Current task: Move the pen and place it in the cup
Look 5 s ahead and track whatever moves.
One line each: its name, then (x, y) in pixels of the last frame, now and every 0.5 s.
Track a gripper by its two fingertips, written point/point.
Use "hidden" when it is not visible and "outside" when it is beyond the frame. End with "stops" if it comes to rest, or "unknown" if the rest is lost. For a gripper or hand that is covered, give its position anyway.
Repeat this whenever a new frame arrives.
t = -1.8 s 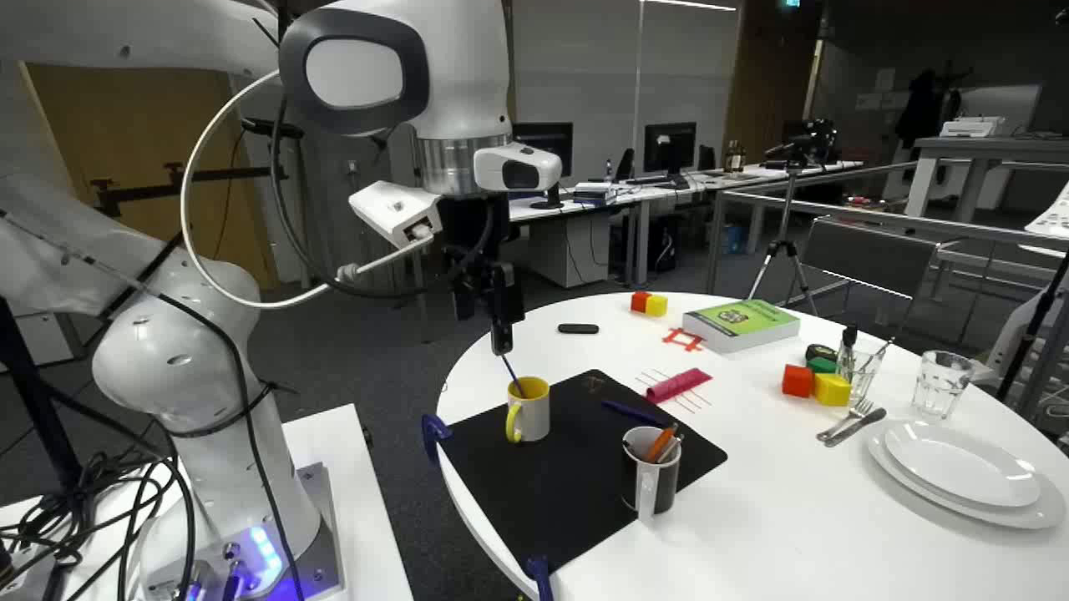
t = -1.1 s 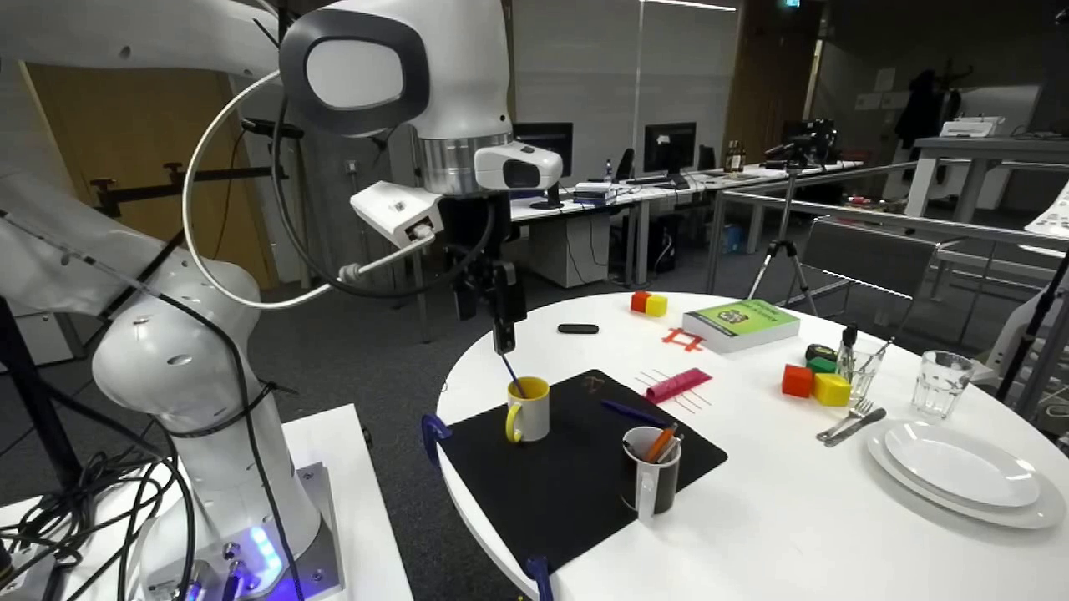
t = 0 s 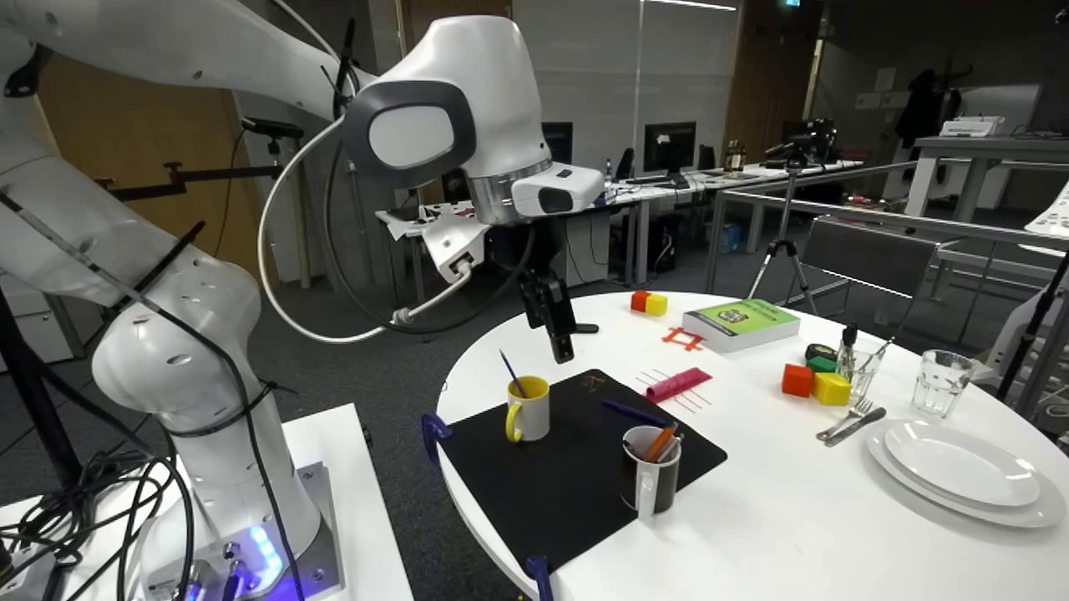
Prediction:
gripper: (568, 361)/(541, 329) (589, 352)/(578, 320) (618, 347)/(619, 313) (617, 349)/(619, 314) (612, 356)/(632, 321) (616, 366)/(645, 338) (619, 372)/(641, 349) (636, 387)/(654, 361) (628, 384)/(645, 358) (628, 383)/(643, 357) (641, 398)/(658, 368)

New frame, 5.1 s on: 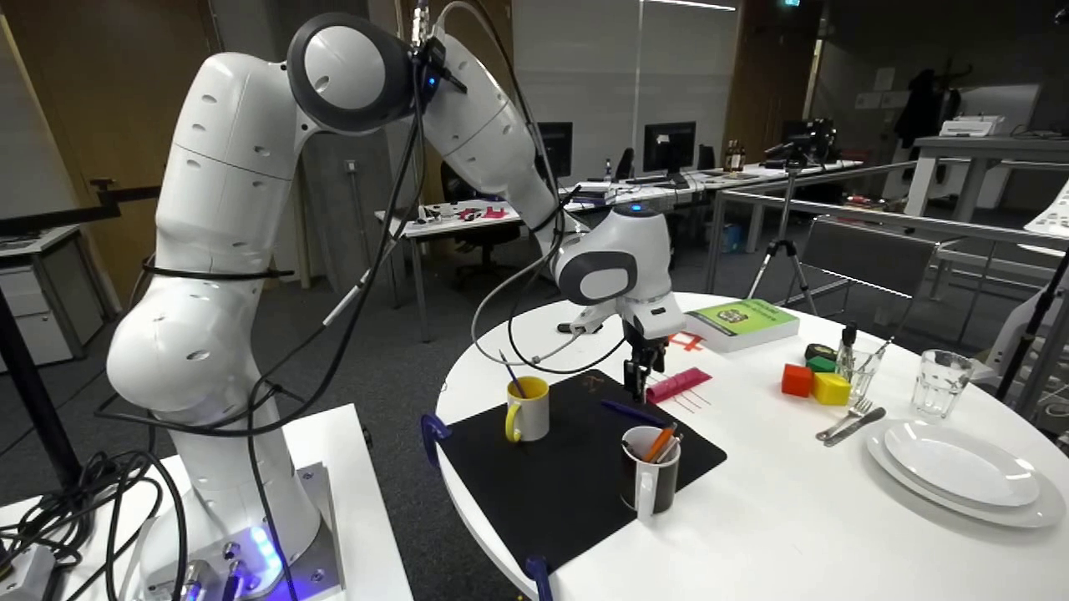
gripper: (642, 402)/(659, 372) (636, 407)/(653, 377) (643, 412)/(658, 383) (641, 413)/(656, 384) (633, 413)/(648, 387) (632, 421)/(647, 395) (631, 426)/(645, 400) (632, 423)/(644, 396) (631, 424)/(643, 399) (631, 432)/(642, 407) (636, 429)/(644, 411)

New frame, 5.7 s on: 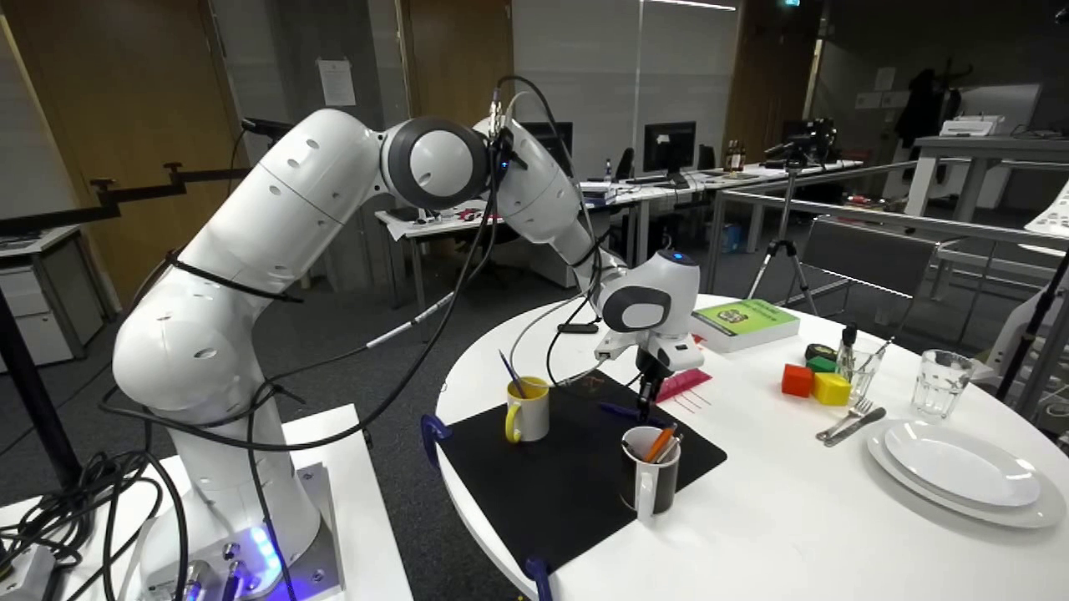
blue pen: (631, 414) (641, 414) (653, 391) (682, 364) (686, 348) (678, 336) (678, 339) (689, 356) (683, 378) (678, 405) (673, 428)
gripper: (645, 421)/(646, 418) (656, 420)/(657, 417) (669, 394)/(670, 390) (699, 363)/(698, 360) (702, 342)/(701, 340) (691, 327)/(689, 325) (690, 331)/(689, 329) (707, 342)/(706, 340) (694, 372)/(694, 370) (688, 394)/(690, 391) (688, 420)/(689, 417)

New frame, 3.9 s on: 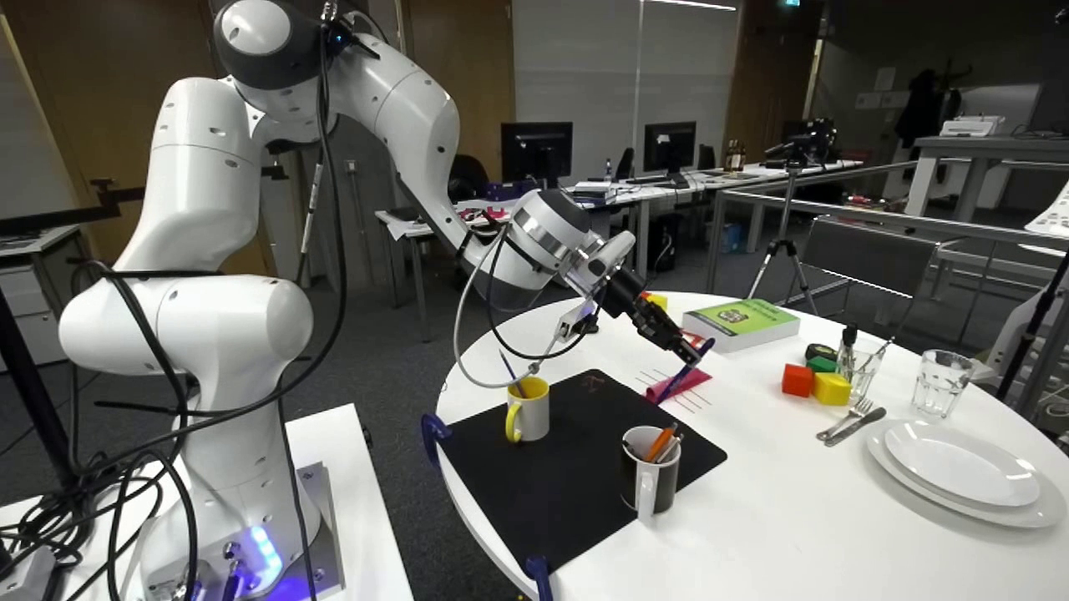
blue pen: (685, 371) (680, 397) (675, 424) (668, 439) (662, 454) (658, 464) stops
gripper: (698, 361)/(698, 359) (690, 389)/(691, 386) (687, 412)/(688, 409) (692, 434)/(693, 431) (688, 441)/(694, 426) (686, 433)/(695, 410) (691, 406)/(696, 383) (678, 377)/(675, 355) (647, 361)/(637, 340) (612, 346)/(598, 324) (597, 337)/(582, 312)

